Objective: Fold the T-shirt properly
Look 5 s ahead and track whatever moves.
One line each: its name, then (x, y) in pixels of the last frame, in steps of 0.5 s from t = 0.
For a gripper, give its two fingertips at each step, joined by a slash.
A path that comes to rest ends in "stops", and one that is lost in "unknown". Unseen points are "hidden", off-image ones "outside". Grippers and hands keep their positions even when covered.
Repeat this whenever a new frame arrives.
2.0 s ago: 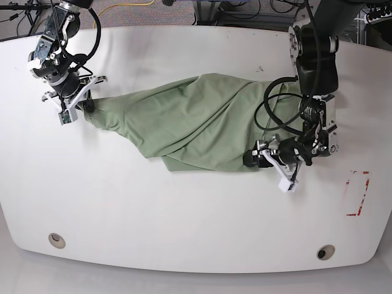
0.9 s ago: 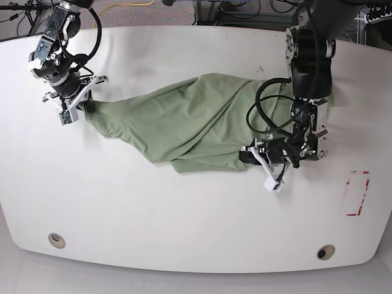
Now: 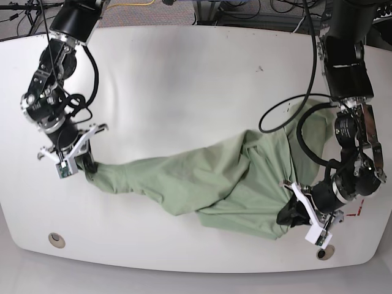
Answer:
green T-shirt: (230, 178) (232, 221) (246, 246) (213, 246) (141, 228) (90, 205) (95, 195) (95, 192) (103, 187) (113, 181) (124, 176)
robot's left gripper: (281, 220)/(279, 219) (296, 263)/(294, 261) outside outside outside outside (334, 262)/(333, 261) (305, 208)/(304, 207) (323, 203)/(322, 202) (343, 200)/(342, 200) (390, 200)/(389, 200)
robot's right gripper: (90, 164)/(90, 164) (85, 215)/(84, 216) (68, 276)/(67, 277) outside outside (39, 276)/(38, 276) (63, 209)/(62, 209) (81, 166)/(80, 167) (85, 167)/(84, 168) (105, 167)/(104, 168) (178, 174)/(177, 175)

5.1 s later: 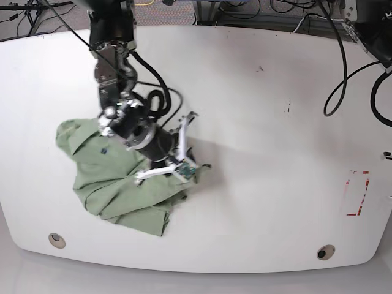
green T-shirt: (126, 175) (189, 146) (224, 130) (220, 127) (208, 129) (197, 130) (190, 131) stops
robot's left gripper: outside outside outside (391, 196)/(391, 196) (345, 188)/(330, 184) (299, 180)/(279, 173) (258, 176)/(240, 171) (228, 178)/(211, 175) (230, 183)/(213, 183) (230, 186)/(213, 187) (228, 191)/(212, 193)
robot's right gripper: (194, 173)/(193, 174) (293, 133)/(293, 135) (268, 147)/(268, 148) (171, 172)/(170, 173) (117, 174)/(116, 175) (114, 165)/(113, 166) stops

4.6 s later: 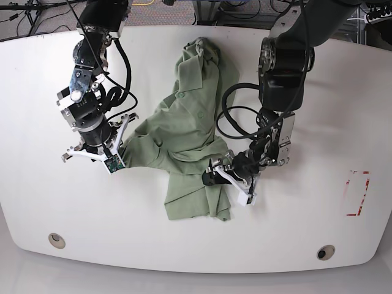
green T-shirt: (190, 131) (190, 131) (190, 131) (185, 128) (179, 126) (165, 134) (151, 142) (147, 144) stops
robot's left gripper: (227, 186)/(210, 187) (224, 191)/(208, 193) (216, 187)/(212, 187) (229, 187)/(228, 187) (293, 190)/(292, 190) (325, 219)/(324, 219) (304, 186)/(288, 184) (279, 163)/(261, 163) (261, 159)/(246, 161) (235, 163)/(220, 164) (230, 162)/(229, 162)
robot's right gripper: (114, 164)/(113, 164) (114, 164)/(113, 164) (114, 164)/(113, 164) (106, 165)/(105, 165) (68, 167)/(67, 167) (59, 213)/(58, 213) (68, 215)/(66, 215) (71, 202)/(70, 202) (77, 198)/(76, 198) stops

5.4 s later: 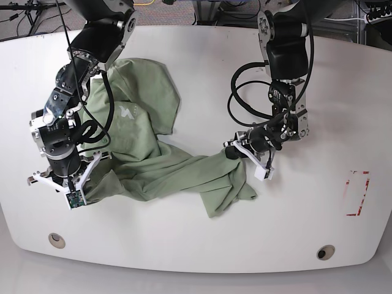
green T-shirt: (147, 143) (149, 143) (168, 144) (184, 167) (199, 206) (213, 242) (227, 273) (210, 254) (193, 207) (198, 180) (204, 157)
robot's left gripper: (232, 162)/(231, 162) (248, 168)/(247, 168) (301, 183)/(300, 183) (332, 228)/(331, 228) outside outside outside outside (334, 233)/(333, 233) (336, 161)/(335, 161) (333, 108)/(333, 108)
robot's right gripper: (79, 198)/(78, 198) (79, 198)/(78, 198) (79, 198)/(78, 198) (75, 224)/(74, 224) (66, 275)/(65, 276) outside outside (29, 281)/(28, 281) (56, 194)/(55, 194) (76, 141)/(75, 141) (90, 105)/(89, 105)

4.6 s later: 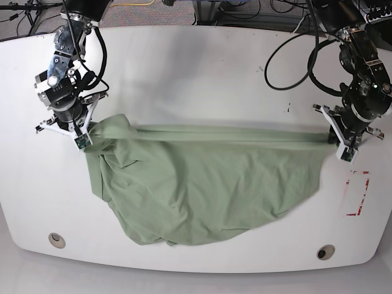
green T-shirt: (201, 175) (205, 153) (206, 133) (200, 121) (191, 114) stops
robot's left gripper: (333, 148)/(333, 147) (337, 100)/(336, 100) (340, 76)/(340, 76) (344, 63)/(344, 63) (351, 58)/(350, 57) (339, 70)/(339, 70) (327, 94)/(319, 90) (349, 127)/(330, 122) (327, 134)/(308, 128) (313, 128)/(295, 123) (310, 123)/(292, 118)
robot's right gripper: (78, 134)/(78, 134) (92, 99)/(91, 99) (97, 72)/(97, 72) (93, 56)/(92, 56) (97, 50)/(96, 50) (99, 52)/(98, 52) (100, 57)/(99, 58) (103, 67)/(93, 69) (108, 72)/(76, 80) (79, 76)/(46, 85) (61, 107)/(29, 111)

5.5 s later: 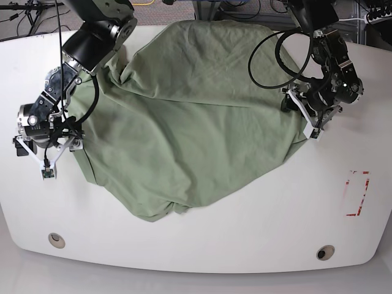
green T-shirt: (191, 115) (195, 118) (199, 120) (201, 121) (202, 121) (202, 121) (201, 121) (198, 123) (195, 121) stops
robot's left gripper: (301, 120)/(285, 115) (304, 138)/(288, 135) (307, 170)/(292, 166) (334, 184)/(319, 179) (340, 193)/(325, 187) (297, 156)/(284, 153) (296, 146)/(283, 143) (305, 166)/(294, 163) (299, 172)/(288, 167) (293, 187)/(282, 183) (316, 173)/(304, 171)
robot's right gripper: (66, 147)/(34, 148) (95, 151)/(62, 154) (102, 143)/(71, 147) (105, 153)/(74, 158) (111, 171)/(88, 174) (116, 186)/(114, 186) (115, 181)/(113, 181) (95, 168)/(93, 167) (84, 161)/(82, 160) (87, 171)/(76, 172) (88, 144)/(56, 148)

